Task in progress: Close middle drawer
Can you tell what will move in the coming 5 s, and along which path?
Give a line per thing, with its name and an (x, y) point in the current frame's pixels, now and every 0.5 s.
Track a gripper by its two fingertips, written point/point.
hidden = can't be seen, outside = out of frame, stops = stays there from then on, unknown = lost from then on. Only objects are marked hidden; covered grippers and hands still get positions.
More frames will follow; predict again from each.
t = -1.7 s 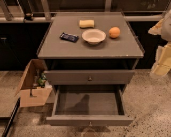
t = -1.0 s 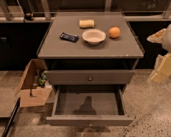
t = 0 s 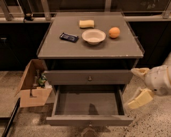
robot gripper: (131, 70)/(125, 106) (129, 76)/(120, 110) (127, 82)/(115, 114) (124, 87)/(111, 115) (120, 93)/(112, 109) (115, 98)/(113, 104) (113, 104)/(113, 106) (111, 110)/(111, 113) (110, 115)/(110, 117) (109, 116)/(109, 118) (108, 117)/(108, 120)

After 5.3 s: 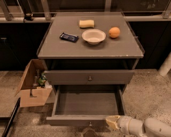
gray wooden drawer with metal knob: (90, 105) (90, 105) (90, 105) (90, 104) (90, 103) (90, 103) (90, 102) (90, 102) (90, 102) (90, 101) (90, 100)
robot gripper: (106, 118)/(106, 120) (105, 120)/(105, 122) (104, 120)/(104, 122) (103, 119)/(103, 121) (102, 118)/(102, 120) (103, 116)/(103, 118) (103, 108)/(103, 110) (103, 108)/(103, 110) (105, 113)/(105, 115) (106, 116)/(106, 118) (105, 115)/(105, 117)

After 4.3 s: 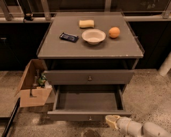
gray wooden drawer with metal knob: (90, 102) (90, 101) (90, 99) (90, 98) (90, 97) (90, 95) (89, 92) (89, 90) (89, 90) (89, 90) (89, 88)
robot gripper: (106, 117)/(106, 119) (105, 115)/(105, 118) (105, 114)/(105, 116) (104, 112)/(104, 114) (102, 108)/(102, 110) (102, 105)/(102, 107) (101, 100)/(101, 102) (100, 97)/(100, 99) (99, 98)/(99, 100) (99, 99)/(99, 101) (98, 96)/(98, 98)

